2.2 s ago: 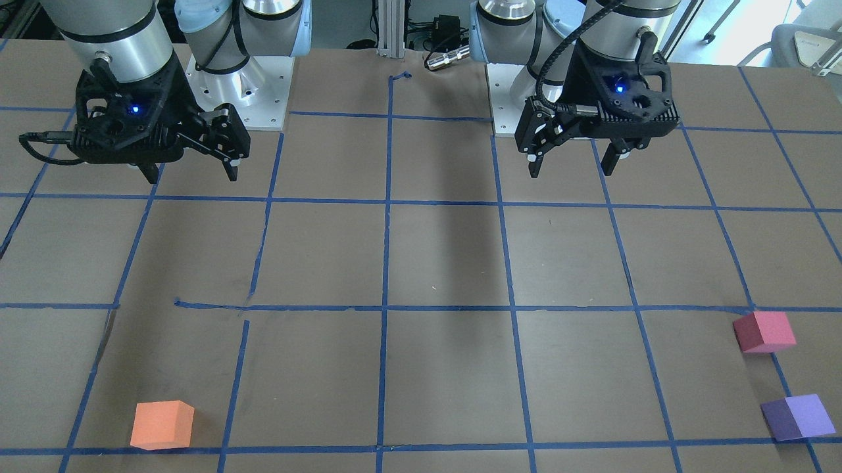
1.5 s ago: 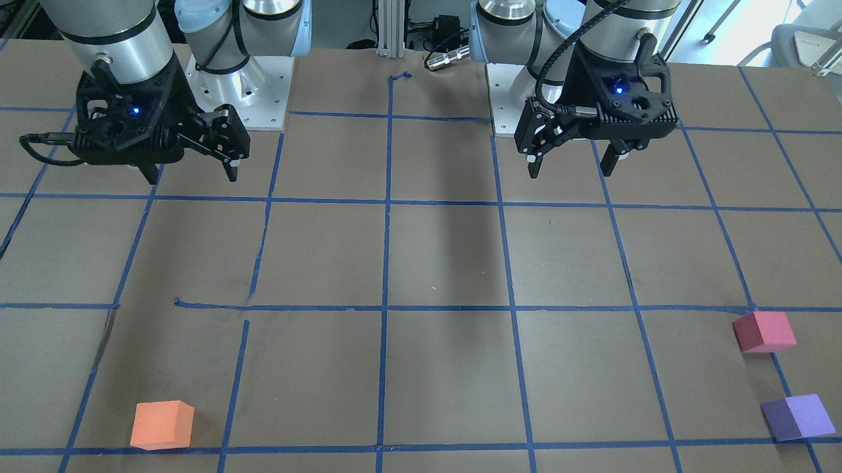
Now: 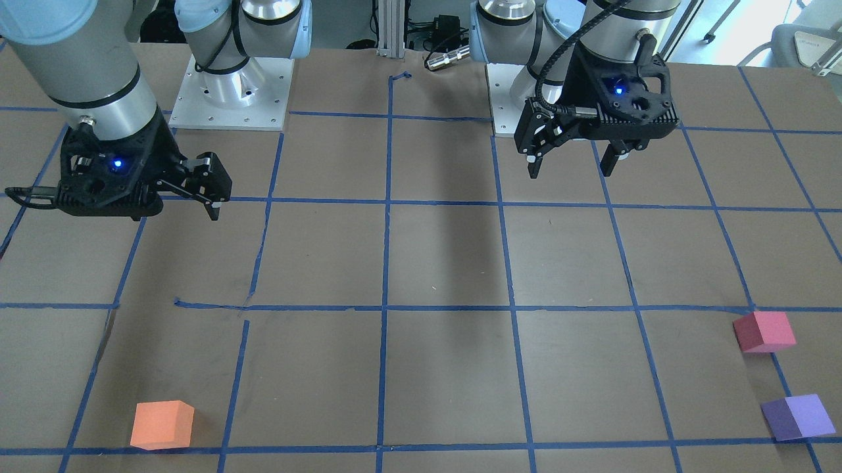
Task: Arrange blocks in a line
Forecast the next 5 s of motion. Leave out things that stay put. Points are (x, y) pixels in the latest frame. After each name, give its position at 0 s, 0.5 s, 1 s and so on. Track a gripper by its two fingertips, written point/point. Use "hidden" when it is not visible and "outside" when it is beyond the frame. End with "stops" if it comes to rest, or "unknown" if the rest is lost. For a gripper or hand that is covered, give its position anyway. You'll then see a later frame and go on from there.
orange block: (162, 424) (162, 424) (162, 424) (162, 424) (162, 424) (162, 424) (162, 424) (171, 429) (235, 416) (313, 398) (391, 379)
robot's right gripper: (212, 215)/(141, 215) (181, 288)/(108, 292) (159, 370)/(88, 378) (164, 415)/(98, 424) (179, 429)/(116, 439) (187, 431)/(127, 441) (181, 434)/(143, 440) (197, 437)/(156, 443) (305, 421)/(266, 425) (397, 397)/(363, 399) (421, 384)/(388, 383)

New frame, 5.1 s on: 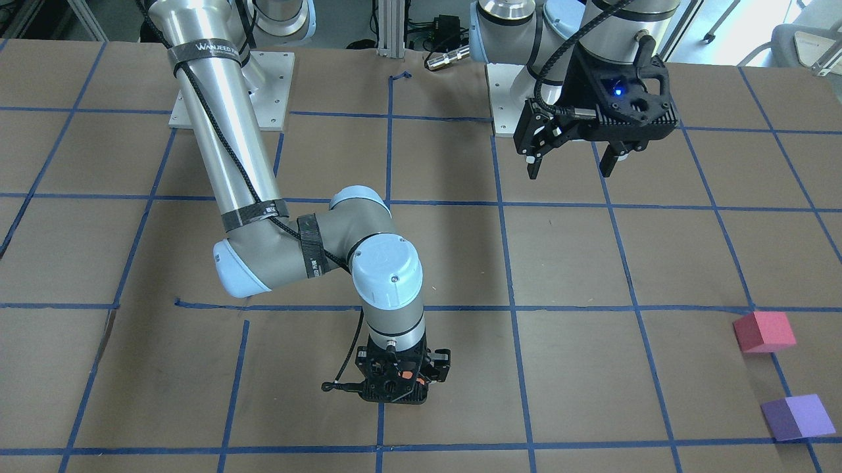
orange block: (413, 374) (413, 374) (413, 374) (413, 374) (413, 374) (413, 374) (415, 376) (418, 378) (442, 384) (540, 406) (657, 404)
robot's left gripper: (599, 175)/(533, 177) (592, 186)/(528, 188) (579, 258)/(517, 260) (525, 344)/(469, 344) (462, 389)/(407, 391) (441, 390)/(388, 391) (436, 382)/(384, 383) (443, 381)/(398, 381) (439, 384)/(408, 384) (533, 411)/(501, 416) (696, 413)/(665, 419)
robot's right gripper: (424, 382)/(391, 380) (432, 372)/(380, 367) (376, 326)/(315, 325) (293, 256)/(224, 259) (278, 197)/(210, 199) (270, 189)/(201, 190) (264, 179)/(193, 185) (234, 173)/(161, 179) (231, 154)/(160, 158) stops

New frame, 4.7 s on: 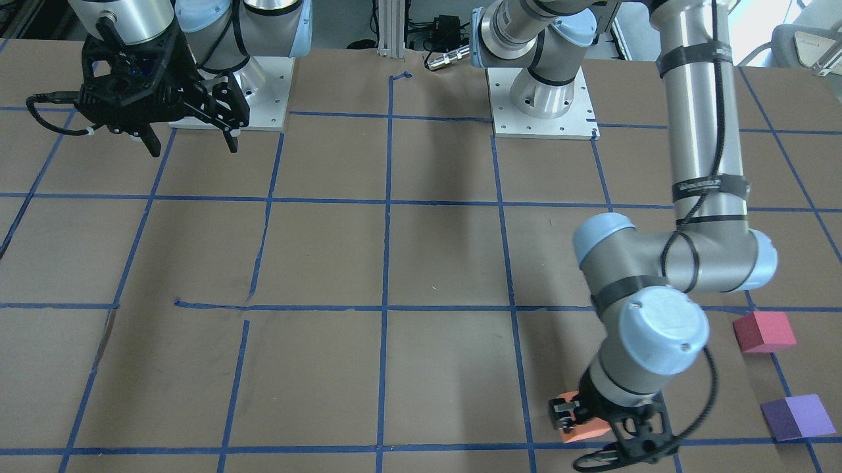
orange block: (584, 415) (716, 395) (777, 384) (793, 377) (800, 374) (792, 376) (784, 378) stops
robot's left gripper: (611, 420)/(580, 426) (749, 401)/(719, 407) (812, 380)/(784, 386) (823, 381)/(794, 386) (817, 378)/(789, 382) (807, 381)/(780, 385) (791, 385)/(764, 389) (789, 386)/(761, 387) (785, 380)/(757, 379) (796, 386)/(766, 385) (793, 388)/(762, 385)

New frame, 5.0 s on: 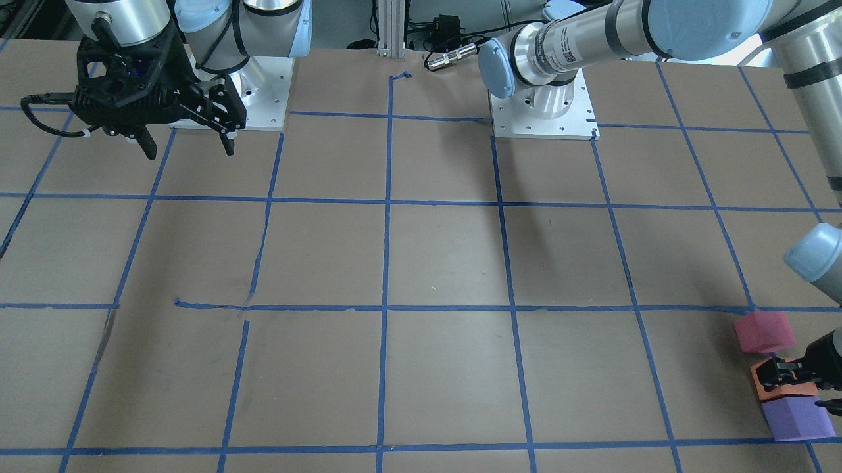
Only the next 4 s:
robot's left gripper: (793, 388)/(762, 385) (806, 381)/(757, 376) outside/(790, 333) outside/(831, 217) outside/(775, 189) (710, 202)/(643, 211) (623, 204)/(556, 212) (601, 201)/(536, 206) (602, 195)/(537, 200)

